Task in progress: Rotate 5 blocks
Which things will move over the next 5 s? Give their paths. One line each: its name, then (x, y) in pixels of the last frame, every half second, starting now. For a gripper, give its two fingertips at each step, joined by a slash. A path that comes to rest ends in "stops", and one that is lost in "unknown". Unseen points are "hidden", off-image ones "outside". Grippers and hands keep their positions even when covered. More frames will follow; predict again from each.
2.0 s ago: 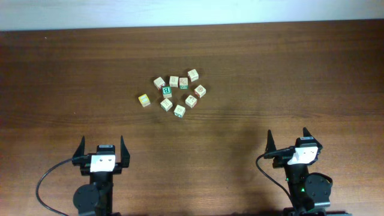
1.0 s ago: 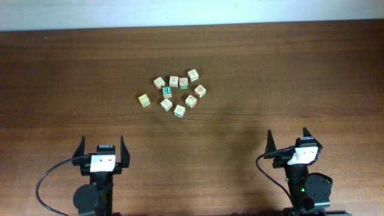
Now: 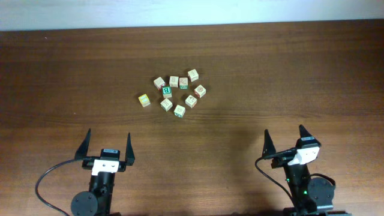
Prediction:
wooden picture block with red side: (191, 101) (191, 101) (191, 101) (191, 101) hidden hidden hidden (216, 108) (224, 118) (228, 124) (228, 124)
robot's left gripper: (92, 130)/(127, 134) (83, 94)/(122, 103) (95, 64)/(125, 72) (106, 67)/(133, 73) stops
robot's right gripper: (267, 130)/(299, 125) (270, 112)/(306, 101) (247, 81)/(273, 73) (181, 83)/(200, 76) (182, 81)/(202, 83) (186, 94)/(200, 97) (193, 104)/(201, 105) (218, 120)/(224, 120) (224, 125)/(232, 125) (212, 94)/(226, 95) (193, 82)/(208, 88)

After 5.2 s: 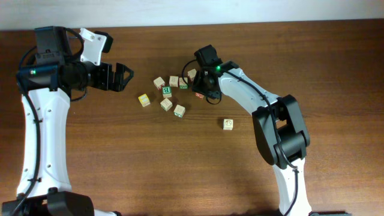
wooden block with red letter: (200, 92) (206, 102) (212, 112) (217, 122) (218, 124) stops
wooden block with green side: (179, 111) (179, 111) (179, 111) (179, 111) (182, 112) (184, 114) (198, 120) (208, 124) stops
pale wooden block: (193, 75) (193, 75) (193, 75) (193, 75) hidden hidden hidden hidden (196, 76) (193, 92) (189, 117)
robot's right gripper: (197, 87)/(206, 91) (202, 99)/(209, 100) (214, 122)/(221, 123) (209, 113)/(221, 114) (169, 102)/(183, 103) (178, 111)/(186, 111) (203, 120)/(211, 120) (190, 73)/(203, 73) (189, 72)/(201, 69) (194, 77)/(201, 76) (185, 112)/(191, 111)

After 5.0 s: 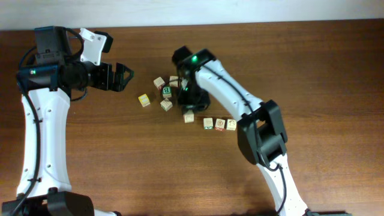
pale wooden block: (189, 117) (200, 122) (200, 122) (200, 122) (200, 122) (201, 122) (201, 122) (202, 122) hidden hidden hidden
wooden block with green letter: (184, 83) hidden (184, 83) (185, 84) (191, 91) (191, 107) (190, 123) (190, 128) hidden hidden hidden
robot's right gripper: (185, 112)/(191, 111) (194, 118)/(204, 117) (181, 70)/(196, 70) (179, 79)/(192, 79) (186, 87)/(191, 87) (179, 115)/(185, 115) (185, 120)/(194, 120) (193, 100)/(204, 99) (183, 139)/(183, 139) (188, 133)/(188, 133) (194, 128)/(194, 128)

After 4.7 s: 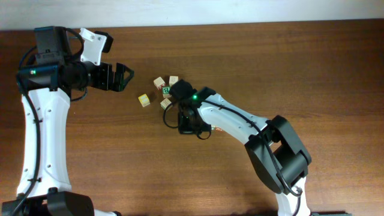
wooden picture block with red side: hidden (232, 125) (225, 123) (219, 122) hidden hidden hidden hidden (214, 121) stops
wooden block with red letter: (220, 125) (220, 125) (215, 124) (210, 123) hidden hidden hidden hidden (205, 122) stops
wooden block with green side: (211, 124) (211, 124) (206, 123) (202, 122) hidden hidden hidden hidden (197, 122) stops
pale wooden block: hidden (202, 122) (197, 121) (193, 121) hidden hidden hidden hidden (188, 121) stops
wooden block with green letter: hidden (193, 120) (188, 120) (183, 119) (181, 119) stops
robot's right gripper: (191, 131)/(191, 131) (201, 120)/(202, 120) (237, 126)/(237, 126) (216, 119)/(216, 119) (195, 128)/(195, 128) (196, 133)/(196, 133) (195, 131)/(195, 131) (195, 130)/(195, 130) (204, 126)/(204, 126) (219, 104)/(219, 104) (214, 112)/(214, 112)

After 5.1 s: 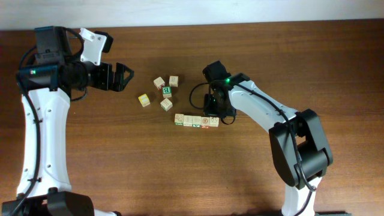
robot's left gripper: (106, 67)/(133, 73) (106, 67)/(133, 73) (106, 67)/(133, 73) (106, 67)/(133, 73) (125, 70)/(136, 73) (158, 108)/(158, 108) (170, 114)/(170, 114) (174, 118)/(174, 118) stops
robot's right gripper: (214, 114)/(214, 114) (213, 114)/(213, 114) (211, 112)/(211, 112) (273, 83)/(273, 83) (237, 117)/(237, 117) (225, 120)/(225, 120) (225, 121)/(225, 121) (225, 121)/(225, 121) (225, 120)/(225, 120) (220, 123)/(220, 123) (220, 128)/(220, 128)

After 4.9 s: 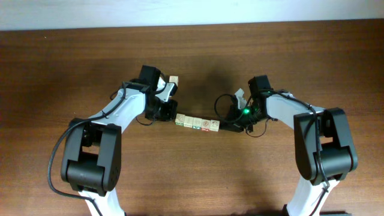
wooden picture block with red side: (215, 125) (215, 126) (218, 126) (218, 126) (217, 126) (217, 125) (215, 124) (212, 123) (210, 119) (206, 116) (201, 112)
wooden block with red letter: (206, 125) (207, 125) (209, 125) (209, 125) (208, 125) (208, 125) (206, 124) (203, 123) (201, 120) (197, 118) (193, 115)
wooden block with green side: (197, 124) (198, 124) (200, 124) (200, 124) (199, 124) (199, 124) (197, 123) (195, 122) (193, 120) (189, 118) (185, 116)
pale wooden block: (188, 122) (189, 122) (191, 122) (191, 122) (191, 122) (190, 122) (189, 122) (187, 121) (184, 120) (181, 119) (178, 118)
wooden block with green letter: (179, 119) (180, 120) (182, 121) (182, 121) (182, 121) (182, 121) (180, 121) (178, 120) (176, 120) (173, 119) (170, 119)
robot's left gripper: (176, 116)/(176, 116) (176, 117)/(176, 117) (178, 119)/(178, 119) (178, 118)/(178, 118) (178, 118)/(178, 118) (178, 118)/(178, 118) (177, 118)/(177, 118) (175, 118)/(175, 118) (173, 118)/(173, 118) (171, 118)/(171, 118) (168, 118)/(168, 118)
robot's right gripper: (220, 127)/(220, 127) (224, 127)/(224, 127) (226, 129)/(226, 129) (224, 128)/(224, 128) (224, 128)/(224, 128) (223, 126)/(223, 126) (222, 125)/(222, 125) (219, 124)/(219, 124) (215, 120)/(216, 120) (211, 116)/(211, 116) (205, 112)/(205, 112)

